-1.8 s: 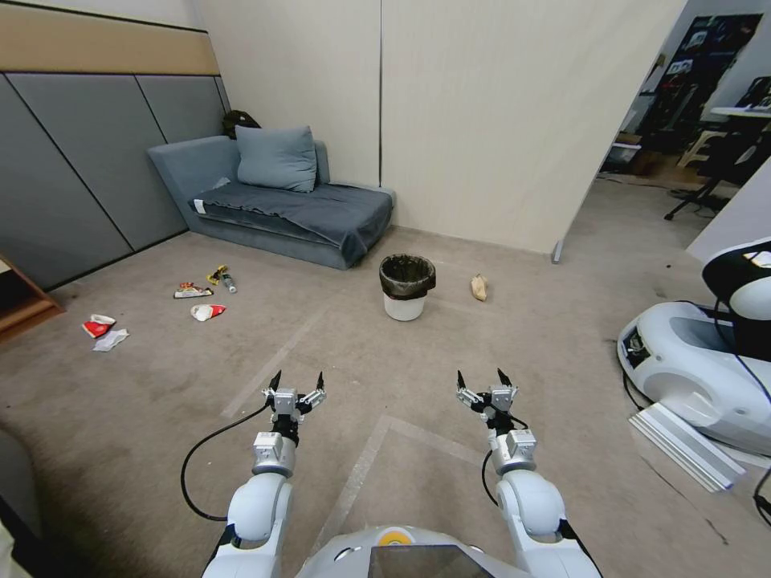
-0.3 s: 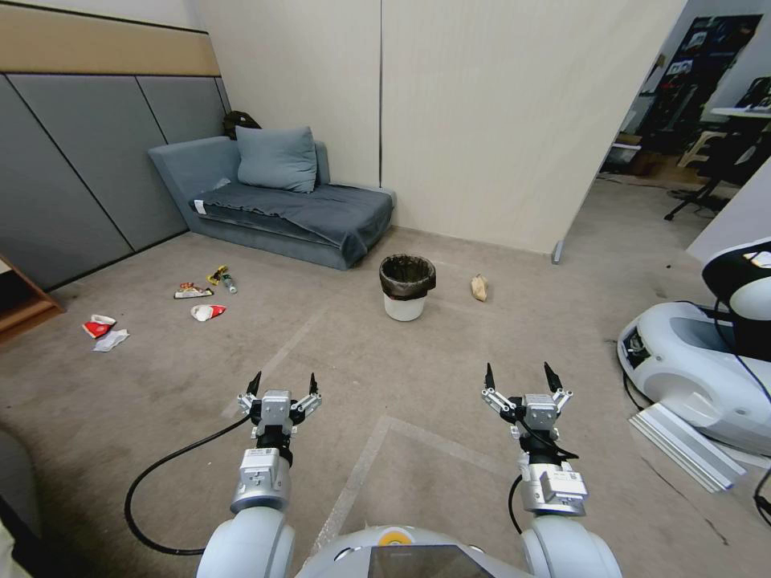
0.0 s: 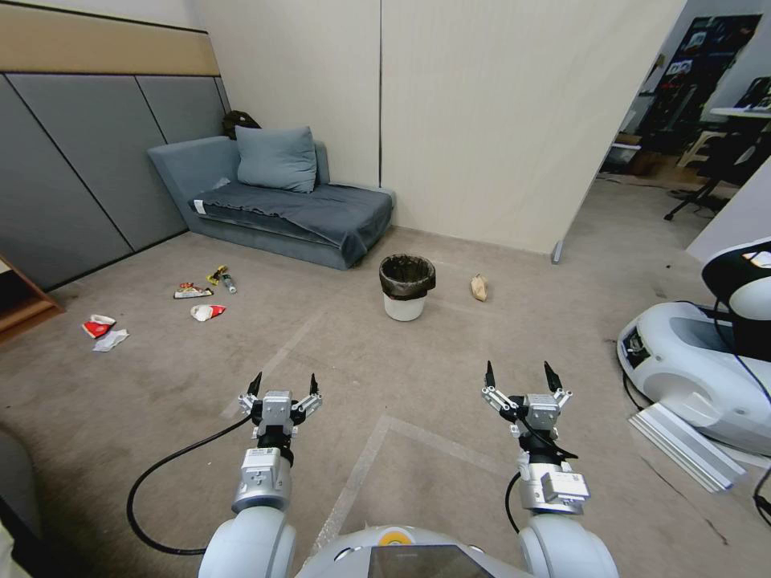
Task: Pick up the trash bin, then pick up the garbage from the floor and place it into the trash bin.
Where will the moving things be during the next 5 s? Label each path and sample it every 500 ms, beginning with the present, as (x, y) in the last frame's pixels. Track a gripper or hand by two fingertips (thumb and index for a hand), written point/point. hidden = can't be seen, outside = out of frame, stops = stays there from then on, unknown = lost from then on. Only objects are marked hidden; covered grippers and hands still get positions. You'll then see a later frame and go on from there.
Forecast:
white trash bin with black liner: (407, 287) (407, 287) (407, 295) (410, 310) (414, 329) (417, 354) (422, 384) (423, 395) stops
crumpled brown paper bag: (479, 288) (479, 288) (481, 295) (489, 309) (498, 326) (509, 346) (519, 371) (523, 379) stops
robot's left gripper: (264, 376)/(314, 376) (267, 376)/(317, 377) (268, 376)/(317, 378) (269, 377)/(319, 378) (270, 377)/(320, 378) (271, 377)/(320, 379) (271, 377)/(320, 379) (271, 378)/(320, 379) (283, 372)/(331, 375) (323, 354)/(365, 363) (344, 357)/(381, 367)
robot's right gripper: (543, 364)/(488, 364) (538, 365)/(484, 365) (536, 365)/(482, 366) stops

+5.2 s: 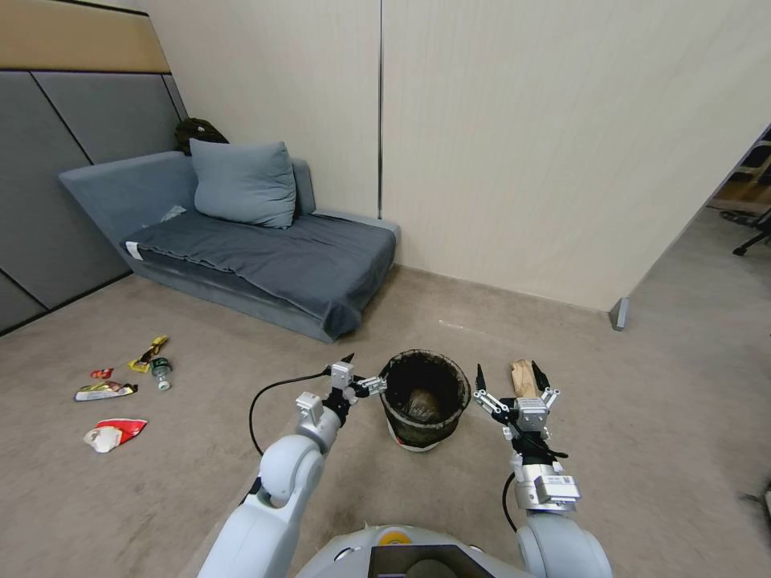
white trash bin with black liner: (424, 400) (424, 400) (424, 400) (423, 400) (423, 400) (422, 400) (421, 401) (420, 402) (404, 400) (387, 397) (381, 388)
robot's left gripper: (352, 358)/(388, 367) (365, 354)/(399, 362) (375, 360)/(407, 366) (376, 370)/(406, 375) (370, 389)/(400, 394) (377, 394)/(396, 397) (387, 400)/(389, 400) (384, 401)/(385, 401) (365, 386)/(366, 386) (347, 376)/(347, 376) (336, 367)/(336, 367)

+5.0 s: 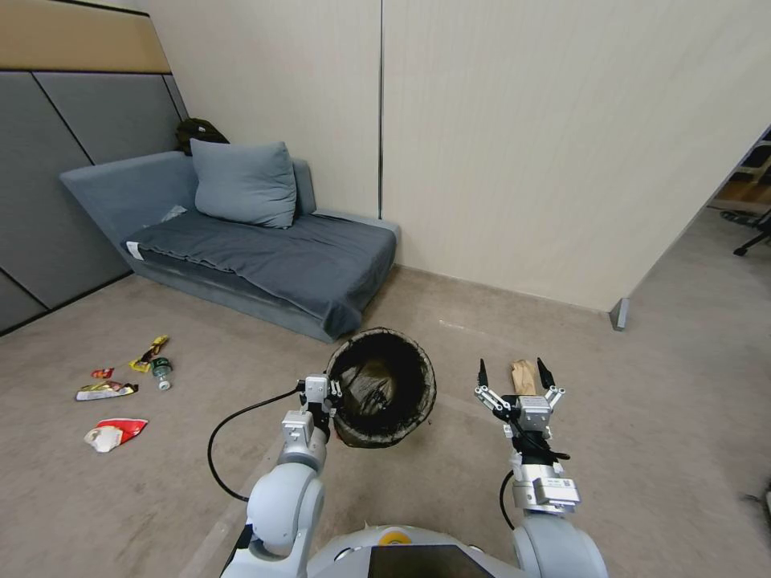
white trash bin with black liner: (381, 388) (380, 389) (380, 391) (379, 393) (379, 394) (379, 395) (379, 396) (380, 398) (381, 400) stops
crumpled brown paper bag: (525, 383) (528, 388) (531, 392) (534, 398) (538, 405) (540, 410) stops
robot's right gripper: (536, 361)/(480, 362) (545, 363)/(489, 362) (546, 363)/(489, 362) (547, 364)/(491, 362) (547, 364)/(491, 363) (547, 364)/(491, 363) (553, 361)/(497, 358) (585, 339)/(526, 333) (598, 346)/(546, 338) (597, 362)/(549, 354) (585, 385)/(542, 378)

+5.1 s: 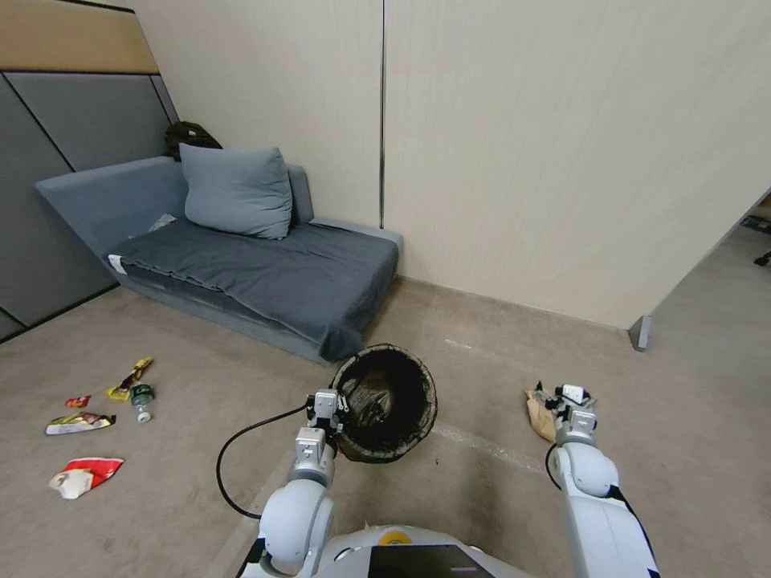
white trash bin with black liner: (383, 403) (383, 406) (385, 409) (384, 411) (385, 413) (389, 414) (389, 413) (391, 417) stops
crumpled brown paper bag: (541, 413) (541, 413) (541, 413) (541, 413) (540, 412) (536, 411) (535, 409) (527, 364) (495, 315) (439, 340) (405, 378)
robot's left gripper: (340, 381)/(341, 381) (340, 383)/(340, 383) (343, 386)/(343, 386) (342, 387)/(342, 387) (342, 388)/(343, 388) (346, 389)/(347, 389) (346, 388)/(347, 388) (350, 392)/(351, 392) stops
robot's right gripper: (581, 390)/(540, 383) (562, 404)/(526, 398) (558, 407)/(524, 400) (557, 414)/(524, 407) (554, 416)/(528, 410) (542, 414)/(533, 412) (536, 410)/(536, 410) (535, 378)/(535, 378) (506, 332)/(505, 332) (436, 363)/(436, 363) (411, 399)/(411, 399)

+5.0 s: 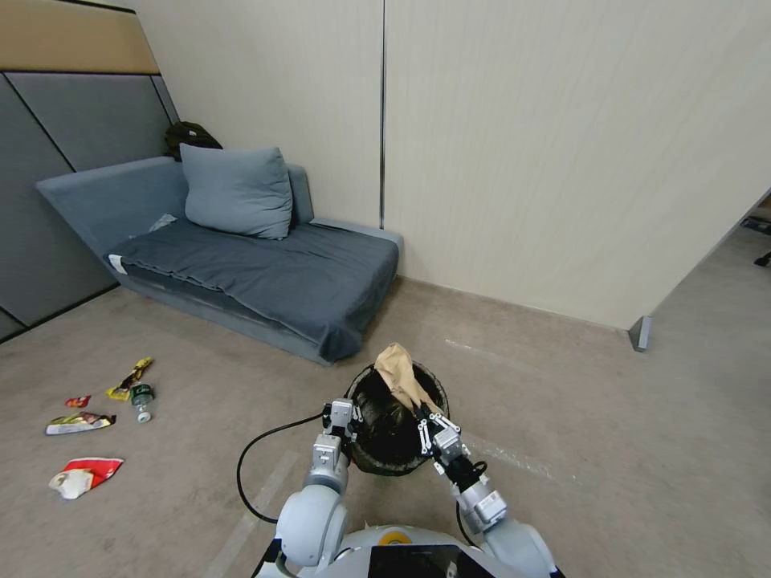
crumpled brown paper bag: (405, 378) (401, 387) (396, 396) (380, 413) (377, 412) (374, 413) (372, 410) (373, 408) stops
robot's right gripper: (411, 399)/(411, 399) (408, 412)/(408, 412) (411, 410)/(395, 420) (421, 407)/(387, 428) (429, 393)/(389, 416) (506, 351)/(452, 360) (536, 370)/(482, 370) stops

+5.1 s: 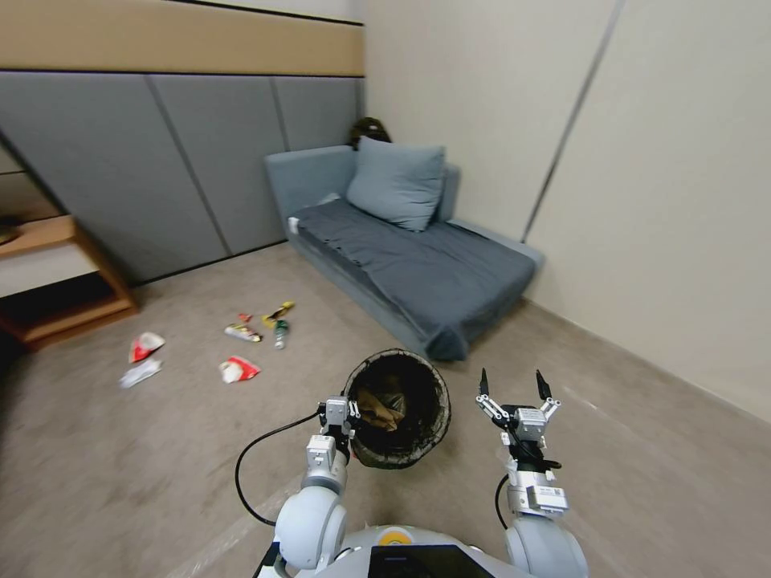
human hand on the left: outside outside outside outside (131, 123)/(136, 129) (134, 123)/(137, 129) (99, 124)/(99, 131) outside outside (55, 111)/(60, 118) (125, 125)/(130, 132)
human hand on the right: outside outside outside outside outside outside (107, 115)/(113, 121) (100, 112)/(106, 117) (99, 109)/(105, 114) (105, 104)/(113, 110) (130, 125)/(137, 130)

